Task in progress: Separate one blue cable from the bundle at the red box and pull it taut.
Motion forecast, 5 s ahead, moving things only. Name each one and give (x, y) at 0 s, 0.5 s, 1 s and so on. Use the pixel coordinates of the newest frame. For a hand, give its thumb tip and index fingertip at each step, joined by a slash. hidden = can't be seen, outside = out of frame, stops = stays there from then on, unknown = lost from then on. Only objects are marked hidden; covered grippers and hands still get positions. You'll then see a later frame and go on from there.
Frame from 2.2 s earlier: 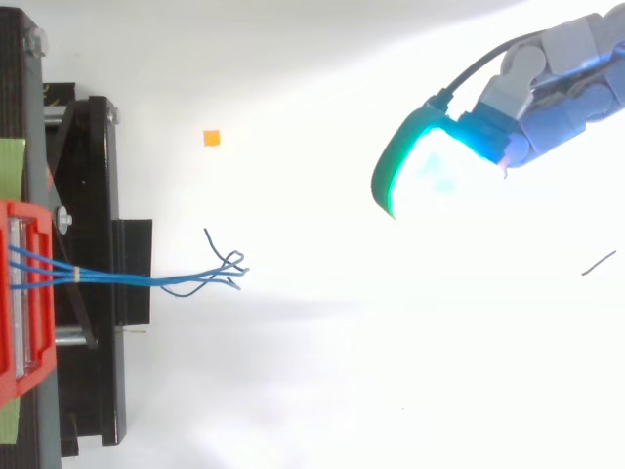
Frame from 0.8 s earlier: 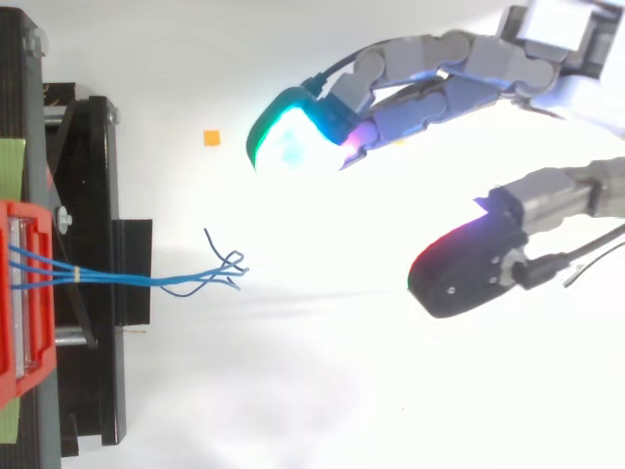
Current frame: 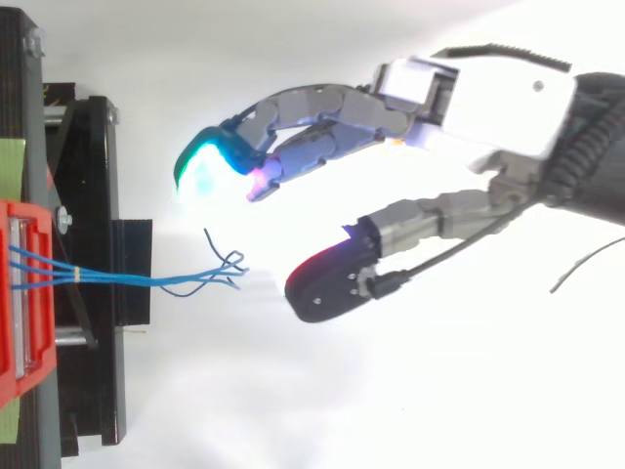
blue cable: (135, 274) (135, 274) (135, 274) (137, 274) (139, 274) (139, 273) (139, 277) (140, 286) stops
tied pair of blue cables: (131, 278) (131, 278) (131, 278) (133, 278) (135, 278) (135, 276) (135, 280) (134, 290) (133, 301) stops
robot hand with glowing fingertips: (286, 286)/(199, 213) (212, 316)/(137, 254) (202, 335)/(131, 285) (195, 347)/(123, 302) (188, 348)/(120, 309) (189, 331)/(126, 297) (190, 328)/(131, 297) (186, 332)/(131, 306) (179, 337)/(125, 317) (174, 325)/(127, 312) (170, 318)/(126, 311)

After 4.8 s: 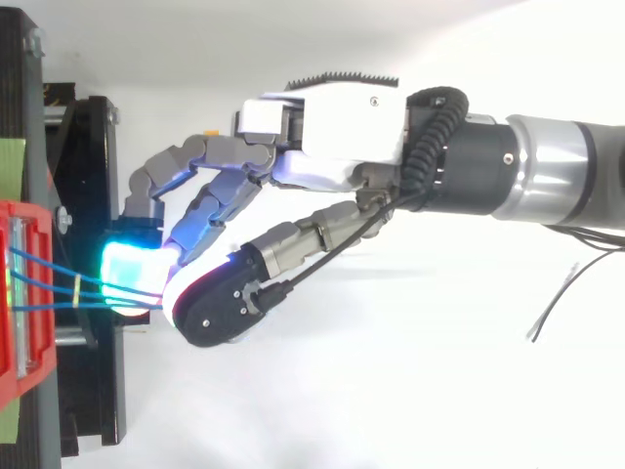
blue cable: (140, 289) (139, 296) (138, 310) (138, 313) (140, 311) (141, 307) stops
tied pair of blue cables: (135, 302) (134, 308) (133, 321) (133, 325) stops
robot hand with glowing fingertips: (172, 318)/(128, 309) (167, 325)/(123, 318) (162, 342)/(118, 331) (163, 351)/(121, 337) (170, 360)/(132, 339) (167, 357)/(135, 340) (166, 354)/(138, 341) (170, 360)/(140, 340) (165, 353)/(139, 338) (167, 357)/(140, 339) (174, 366)/(141, 341)

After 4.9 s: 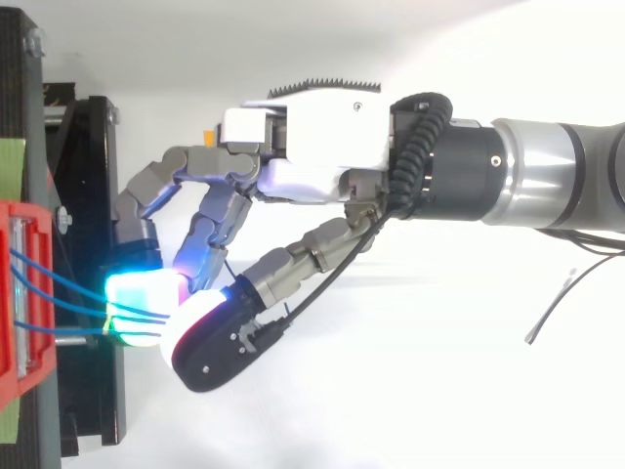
blue cable: (146, 307) (146, 308) (145, 307) (145, 310) (145, 310) (140, 315) (138, 321) (139, 325) (137, 327) (133, 329) (131, 336)
tied pair of blue cables: (138, 324) (137, 328) (137, 329) (137, 335) (136, 337) (135, 341) (133, 347) (133, 349) (132, 355) (130, 361) (127, 366)
robot hand with glowing fingertips: (170, 362)/(141, 340) (182, 372)/(142, 342) (167, 356)/(138, 341) (185, 379)/(141, 342) (169, 363)/(143, 345) (163, 364)/(143, 349) (167, 373)/(142, 352) (163, 367)/(141, 354) (176, 384)/(145, 357) (194, 405)/(151, 360) (177, 389)/(142, 361)

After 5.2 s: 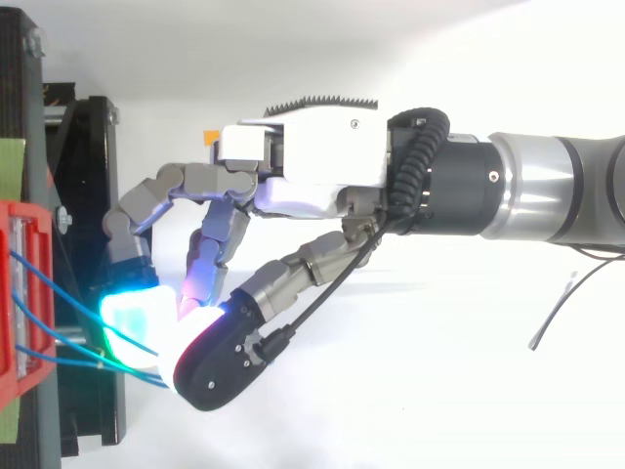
blue cable: (131, 338) (130, 340) (129, 344) (128, 346) (130, 344) (132, 340) (133, 345) (137, 352) (130, 366) (128, 372) (128, 375)
tied pair of blue cables: (126, 368) (129, 365) (123, 369) (123, 370) (123, 373) (124, 376) (124, 379) (125, 381) (123, 388) (123, 392) (122, 396)
robot hand with glowing fingertips: (170, 383)/(139, 362) (202, 412)/(136, 360) (162, 379)/(134, 363) (170, 387)/(133, 366) (178, 398)/(141, 367) (179, 404)/(154, 367) (169, 395)/(151, 371) (154, 366)/(149, 374) (185, 418)/(135, 381) (191, 430)/(132, 386) (188, 426)/(132, 390)

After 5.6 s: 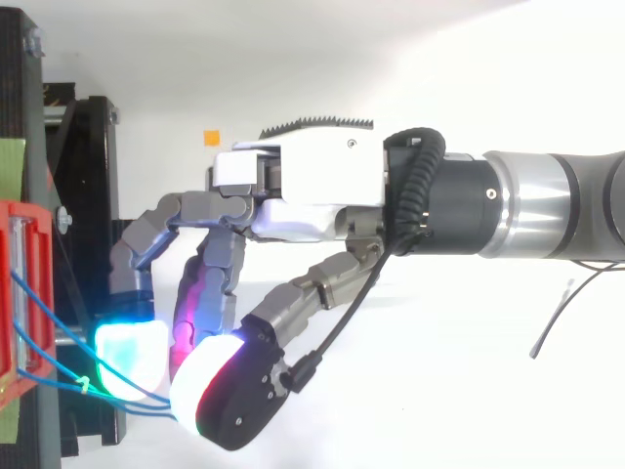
blue cable: (128, 379) (131, 381) (137, 386) (142, 380) (147, 372) (154, 369) (163, 367) (171, 365) (170, 355) (166, 344) (162, 333)
robot hand with glowing fingertips: (184, 422)/(133, 395) (178, 417)/(129, 399) (174, 405)/(126, 402) (185, 396)/(137, 401) (200, 388)/(150, 398) (205, 383)/(154, 397) (207, 379)/(156, 396) (209, 376)/(159, 395) (211, 365)/(161, 386) (212, 353)/(163, 375) (214, 341)/(165, 365)

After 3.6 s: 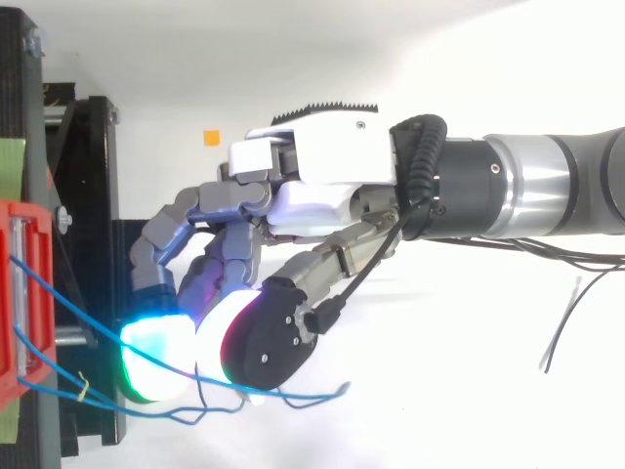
blue cable: (173, 364) (169, 353) (165, 342) (161, 330) (173, 314) (177, 305) (177, 299) (177, 297) (174, 302) (170, 308) (168, 309)
robot hand with glowing fingertips: (210, 375)/(159, 395) (211, 363)/(161, 384) (213, 350)/(163, 373) (214, 338)/(165, 362) (212, 315)/(166, 346) (210, 309)/(167, 339) (200, 310)/(169, 334) (202, 318)/(169, 332) (199, 331)/(161, 339) (186, 342)/(150, 349) (175, 343)/(146, 355)

